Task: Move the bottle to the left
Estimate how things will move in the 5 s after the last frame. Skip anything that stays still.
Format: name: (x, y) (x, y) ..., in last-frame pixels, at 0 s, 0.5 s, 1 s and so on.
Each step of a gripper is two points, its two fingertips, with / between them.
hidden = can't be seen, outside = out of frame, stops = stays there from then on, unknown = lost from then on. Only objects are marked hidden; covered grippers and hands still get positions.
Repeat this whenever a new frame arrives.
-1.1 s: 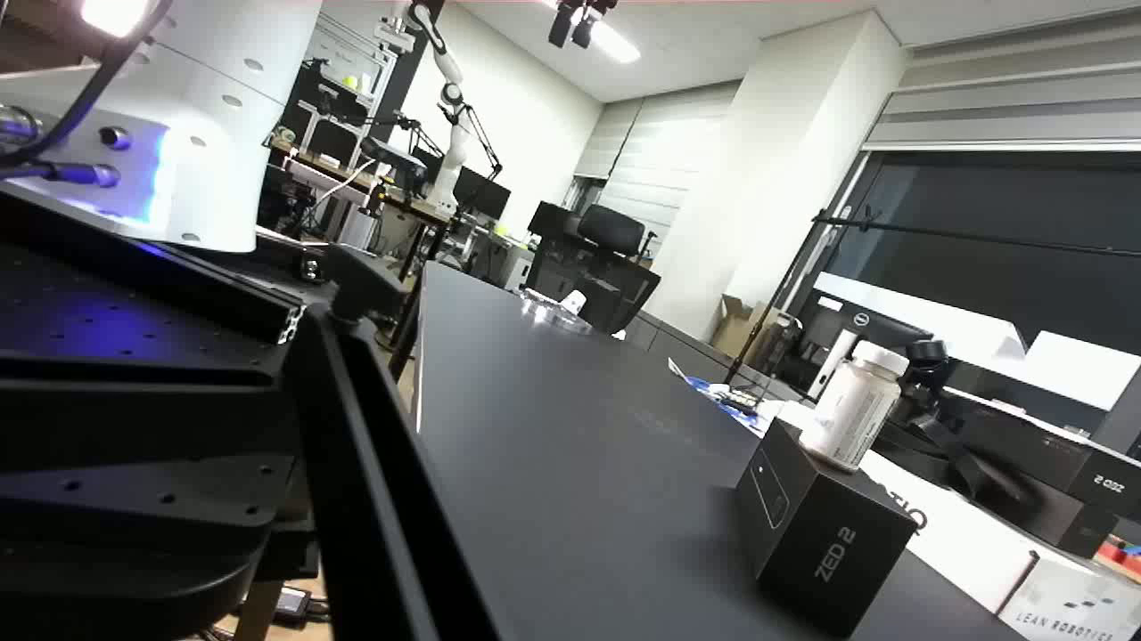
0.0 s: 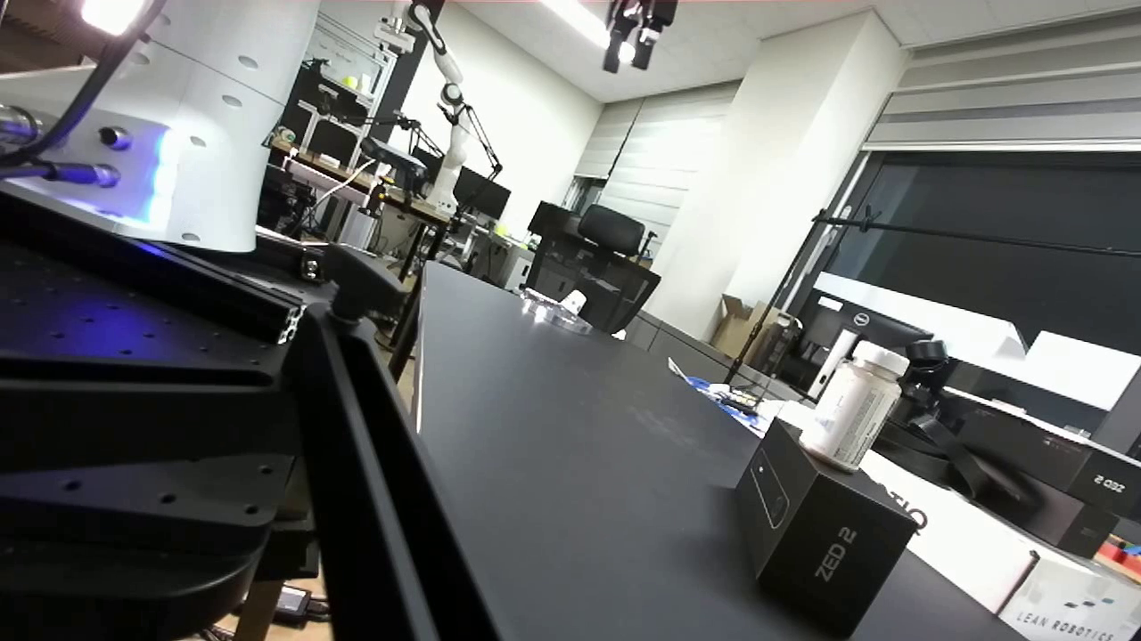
white bottle: (854, 406) (854, 406) (854, 406) (854, 406) (854, 406) (854, 406) (854, 406) (854, 406) (851, 383) (765, 359) (666, 335)
robot gripper: (610, 71)/(640, 69) (769, 131)/(808, 121) (902, 185)/(958, 165) (937, 244)/(993, 229) (912, 291)/(959, 278) (895, 316)/(937, 307) (875, 342)/(912, 346) (865, 350)/(892, 367) (855, 337)/(879, 351) (769, 319)/(788, 332) (671, 301)/(686, 313)

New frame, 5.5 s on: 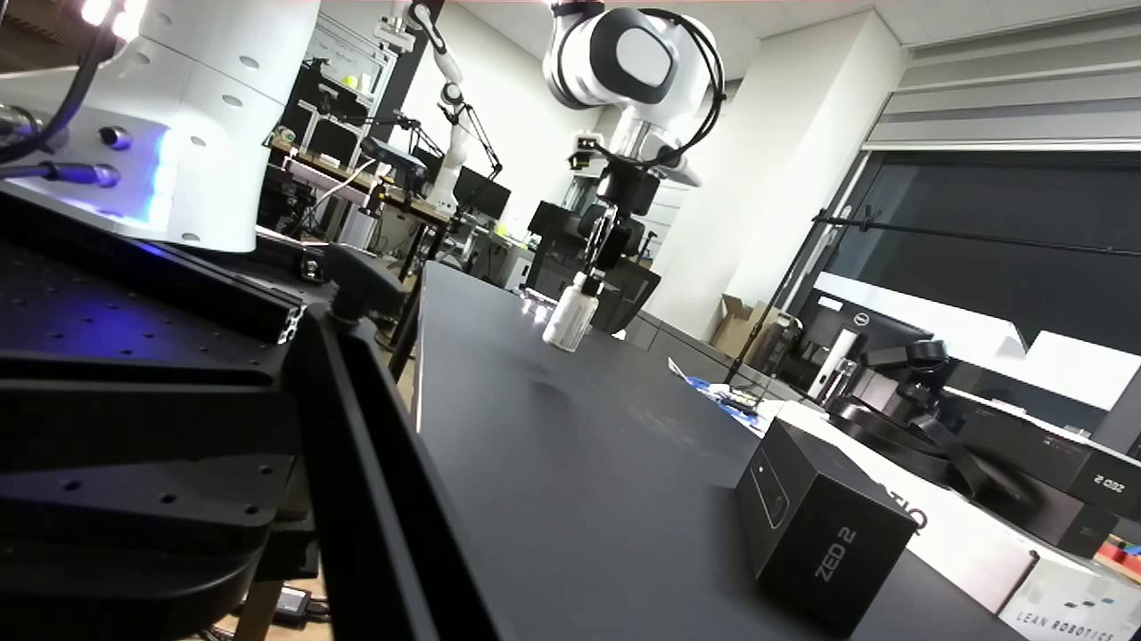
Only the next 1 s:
white bottle: (574, 313) (561, 322) (547, 330)

